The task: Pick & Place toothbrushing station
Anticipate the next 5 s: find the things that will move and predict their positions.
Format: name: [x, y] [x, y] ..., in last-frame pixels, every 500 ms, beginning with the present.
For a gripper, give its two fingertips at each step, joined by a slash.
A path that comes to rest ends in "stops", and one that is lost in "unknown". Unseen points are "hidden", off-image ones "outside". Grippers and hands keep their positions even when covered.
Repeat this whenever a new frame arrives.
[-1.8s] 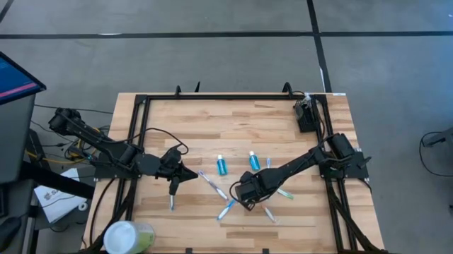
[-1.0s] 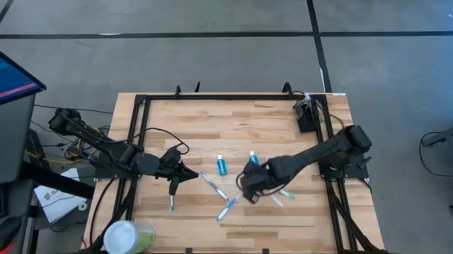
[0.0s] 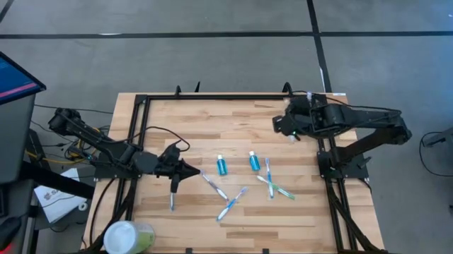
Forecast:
peach and white toothbrush: [291, 125] [313, 92] [317, 97] [321, 102] [326, 107] [321, 111] [318, 114] stops
robot's left gripper: [200, 171]/[200, 171] [202, 166]/[202, 166] [202, 166]/[202, 166] [202, 160]/[202, 160] [203, 138]/[203, 138] [201, 128]/[201, 128] stops
robot's right gripper: [287, 109]/[287, 109] [315, 85]/[315, 85] [333, 89]/[333, 89] [334, 88]/[334, 88] [331, 96]/[331, 96] [326, 102]/[326, 102] [322, 103]/[322, 103] [318, 108]/[318, 108] [319, 110]/[320, 110] [318, 110]/[322, 112] [316, 110]/[324, 114]

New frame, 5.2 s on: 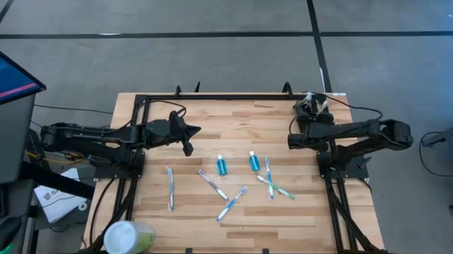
robot's left gripper: [201, 128]/[201, 128] [201, 127]/[201, 127] [197, 123]/[197, 123] [197, 129]/[197, 129] [199, 140]/[199, 140] [204, 157]/[204, 157] [220, 157]/[220, 157] [222, 165]/[222, 165] [222, 173]/[222, 173] [239, 167]/[240, 167] [253, 163]/[254, 163]
robot's right gripper: [316, 110]/[324, 114] [315, 108]/[323, 111] [304, 104]/[313, 105] [294, 110]/[302, 110] [282, 118]/[289, 117] [277, 126]/[284, 123] [277, 128]/[283, 124] [281, 126]/[286, 122] [282, 125]/[287, 121] stops

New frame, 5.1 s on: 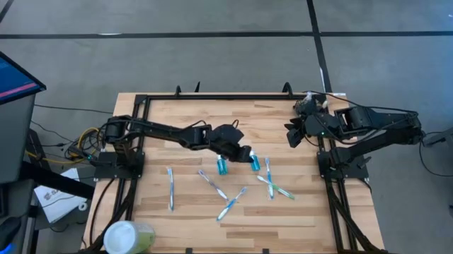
robot's left gripper: [251, 162]/[253, 162] [225, 164]/[232, 166] [215, 164]/[222, 166] [216, 165]/[224, 166] [214, 164]/[221, 166] [214, 163]/[221, 166] stops

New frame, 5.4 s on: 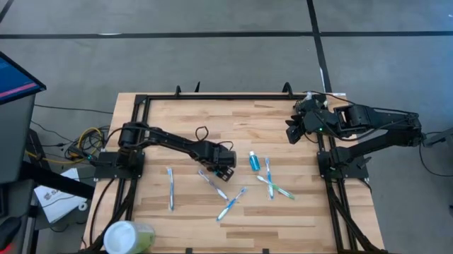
small blue mouthwash bottle: [219, 164] hidden hidden hidden [224, 155] [229, 155] [227, 153] stops
robot's left gripper: [213, 165]/[221, 171] [213, 166]/[220, 171] [214, 166]/[219, 170] [217, 165]/[222, 169] [220, 156]/[225, 161] [224, 158]/[228, 163] [224, 155]/[228, 161] [219, 150]/[222, 157] stops
robot's right gripper: [286, 121]/[291, 117] [286, 121]/[291, 117] [286, 121]/[291, 117] [280, 132]/[284, 128] [275, 133]/[279, 129] [265, 138]/[269, 135] [255, 147]/[259, 145] [235, 148]/[238, 148] [230, 149]/[236, 149] [227, 147]/[233, 147] [225, 149]/[232, 150]

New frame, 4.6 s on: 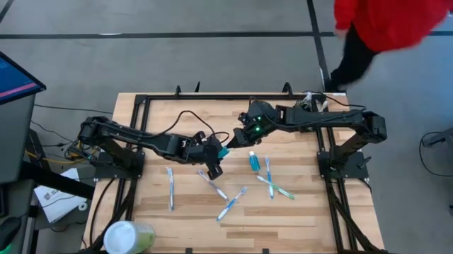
small blue mouthwash bottle: [224, 152] [224, 152] [224, 152] [224, 152] [224, 152] [224, 152] [224, 152] [225, 152] [226, 151] [232, 145] [238, 140]
robot's right gripper: [227, 147]/[233, 148] [225, 148]/[231, 149] [226, 149]/[230, 149] [228, 150]/[231, 150] [229, 150]/[231, 150] [227, 150]/[233, 150] [227, 149]/[232, 149] [228, 149]/[231, 149] [228, 149]/[231, 149] [229, 150]/[231, 150] [236, 144]/[239, 144]

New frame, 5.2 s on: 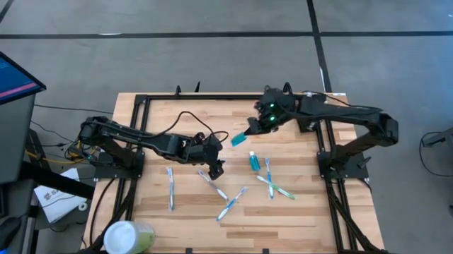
small blue mouthwash bottle: [240, 138] [268, 126] [296, 114] [314, 107] [316, 105] [313, 103] [313, 106] [311, 110] [306, 113] stops
robot's right gripper: [245, 134]/[247, 134] [273, 112]/[275, 112] [297, 109]/[300, 109] [316, 102]/[321, 102] [315, 101]/[319, 101] [313, 97]/[317, 99] [316, 102]/[321, 104] [311, 107]/[315, 109] [306, 110]/[310, 112] stops

